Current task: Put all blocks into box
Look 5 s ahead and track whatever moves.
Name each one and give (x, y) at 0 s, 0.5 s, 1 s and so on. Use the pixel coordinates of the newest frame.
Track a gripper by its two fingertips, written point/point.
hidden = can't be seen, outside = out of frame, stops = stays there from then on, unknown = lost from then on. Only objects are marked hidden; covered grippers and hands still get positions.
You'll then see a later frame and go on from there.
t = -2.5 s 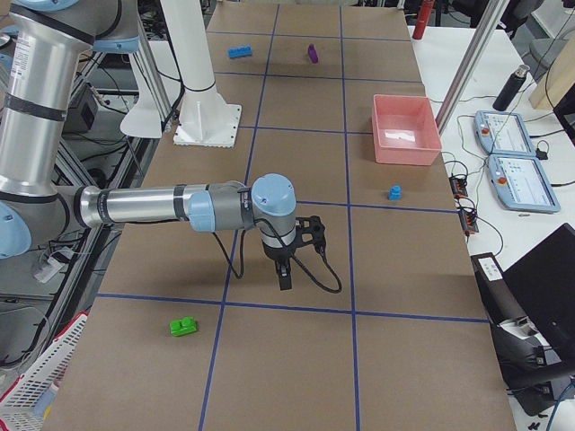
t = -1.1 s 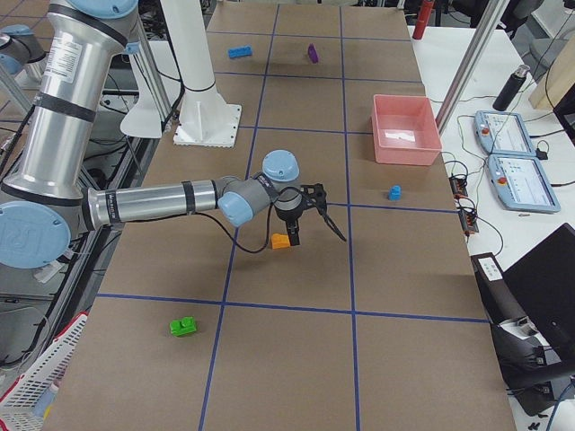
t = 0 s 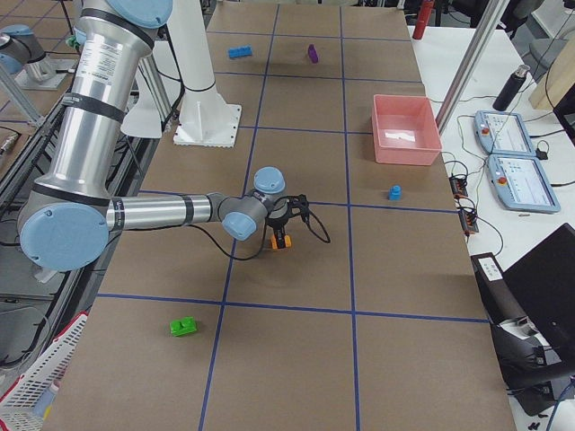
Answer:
orange block: (280, 242) (281, 242) (309, 212) (339, 178) (369, 144) (398, 129) (411, 126) (407, 132) (398, 138) (392, 143) (392, 143)
robot's left gripper: outside/(320, 1) outside/(320, 1) outside/(320, 1) outside/(320, 1) outside/(320, 1) outside/(320, 1) outside/(320, 1) outside/(321, 1) outside/(322, 0) outside/(324, 1) (330, 12)/(323, 17)
robot's right gripper: (279, 225)/(282, 246) (277, 236)/(278, 246) (285, 225)/(286, 233) (326, 185)/(327, 193) (363, 140)/(363, 147) (398, 115)/(399, 121) (408, 122)/(409, 128) (399, 133)/(400, 139) (398, 137)/(399, 145) (402, 119)/(404, 135) (397, 117)/(400, 134)

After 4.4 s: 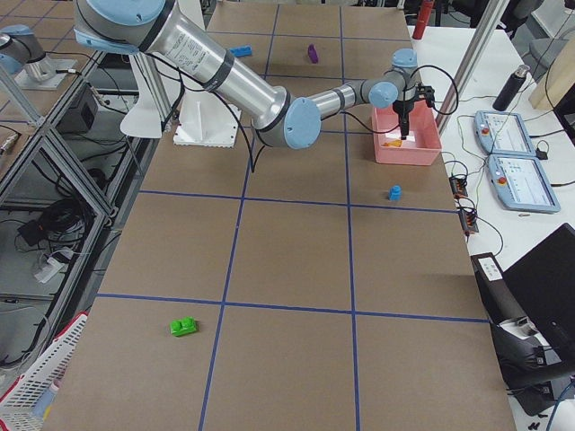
purple block: (313, 53) (313, 53) (313, 53) (313, 53) (313, 53) (313, 53) (313, 54) (315, 55) (321, 55) (335, 61) (357, 73)
robot's left gripper: outside/(324, 1) (331, 7)/(324, 13) (328, 24)/(319, 30) (326, 34)/(315, 40) (322, 40)/(309, 46) (318, 46)/(305, 51) (314, 50)/(308, 53) (315, 50)/(311, 52) (325, 53)/(323, 56) (343, 61)/(343, 64) (366, 75)/(368, 79)
robot's right gripper: (401, 124)/(403, 139) (400, 114)/(402, 130) (380, 136)/(384, 154) (343, 164)/(348, 184) (328, 177)/(333, 198) (327, 177)/(331, 199) (327, 177)/(332, 198) (328, 177)/(332, 198) (330, 178)/(335, 200) (339, 174)/(344, 195) (346, 172)/(352, 193)

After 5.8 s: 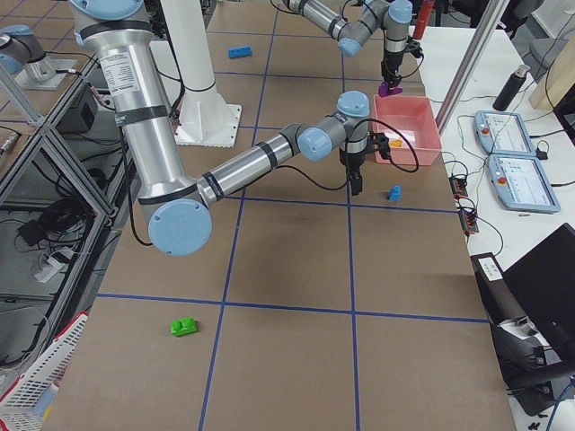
purple block: (390, 90) (392, 117) hidden hidden hidden hidden (392, 120) hidden hidden (392, 120) (392, 120)
small blue block: (394, 193) (394, 193) (394, 193) (394, 193) (394, 193) (394, 193) (398, 187) (412, 164) (418, 144) (406, 134) hidden
robot's left gripper: (392, 90)/(396, 94) (392, 94)/(397, 101) (384, 90)/(389, 101) (364, 69)/(363, 80) (340, 47)/(335, 57) (335, 43)/(330, 54) (335, 44)/(330, 55) (333, 43)/(329, 53) (331, 42)/(328, 52) stops
robot's right gripper: (350, 173)/(356, 193) (350, 173)/(356, 194) (356, 175)/(361, 195) (379, 175)/(385, 194) (396, 175)/(402, 194) (393, 182)/(397, 198) (397, 191)/(398, 198) (415, 169)/(415, 177) (418, 129)/(416, 136) (408, 127)/(407, 134) (400, 112)/(400, 127)

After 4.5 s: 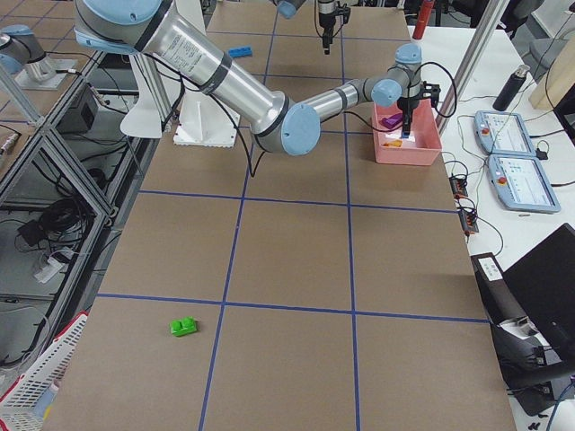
robot's left gripper: (331, 42)/(328, 52) (328, 41)/(325, 51) (311, 27)/(308, 38) (294, 17)/(293, 27) (280, 20)/(280, 29) (264, 26)/(263, 37) (250, 34)/(250, 45) (240, 41)/(240, 52) (238, 47)/(238, 56) stops
robot's right gripper: (407, 126)/(407, 134) (399, 111)/(399, 127) (383, 127)/(385, 144) (351, 156)/(355, 175) (322, 176)/(327, 197) (309, 188)/(315, 210) stops

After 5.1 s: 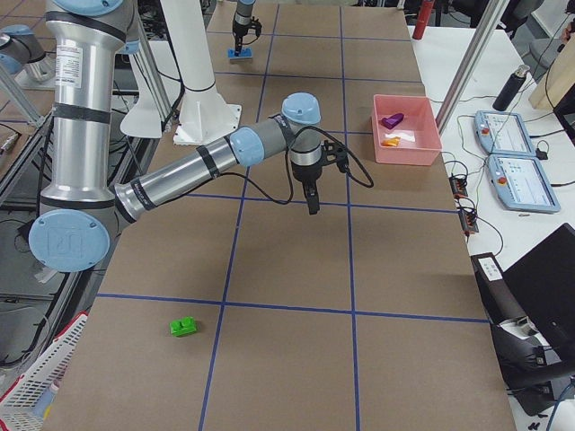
long blue block: (239, 54) (262, 53) (286, 52) (317, 60) (354, 75) (380, 95) (397, 118) (412, 138) stops
robot's left gripper: (237, 51)/(237, 54) (249, 50)/(250, 53) (280, 51)/(282, 52) (309, 60)/(312, 61) (350, 78)/(353, 80) (391, 84)/(396, 87) (399, 85)/(407, 91) (382, 83)/(392, 94) (350, 59)/(351, 70) (335, 29)/(331, 41) (332, 26)/(327, 37)
robot's right gripper: (308, 190)/(314, 213) (308, 191)/(314, 214) (308, 191)/(314, 214) (308, 192)/(314, 215) (306, 195)/(311, 218) (290, 214)/(295, 238) (253, 242)/(257, 270) (222, 263)/(222, 292) (208, 285)/(209, 314) (197, 298)/(197, 328) (200, 296)/(200, 325)

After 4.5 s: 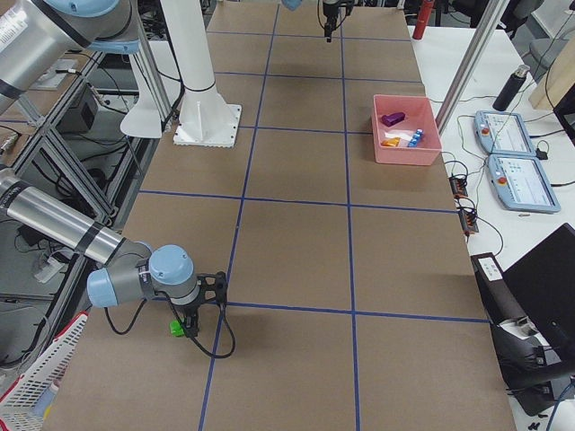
green block: (183, 327) (183, 327) (183, 327) (191, 319) (222, 291) (266, 251) (320, 204) (369, 159) (392, 124) (405, 114) (402, 119)
robot's left gripper: (335, 29)/(330, 41) (332, 25)/(327, 37) (332, 25)/(327, 37) (332, 25)/(327, 37) (330, 24)/(325, 36) (327, 17)/(322, 28) outside/(323, 2) outside stops
robot's right gripper: (197, 298)/(197, 328) (199, 297)/(200, 325) (187, 311)/(188, 335) (190, 315)/(191, 326) (218, 291)/(219, 302) (273, 249)/(273, 260) (336, 201)/(336, 211) (371, 152)/(372, 160) (400, 118)/(399, 125) (412, 107)/(411, 114) (406, 103)/(404, 109)

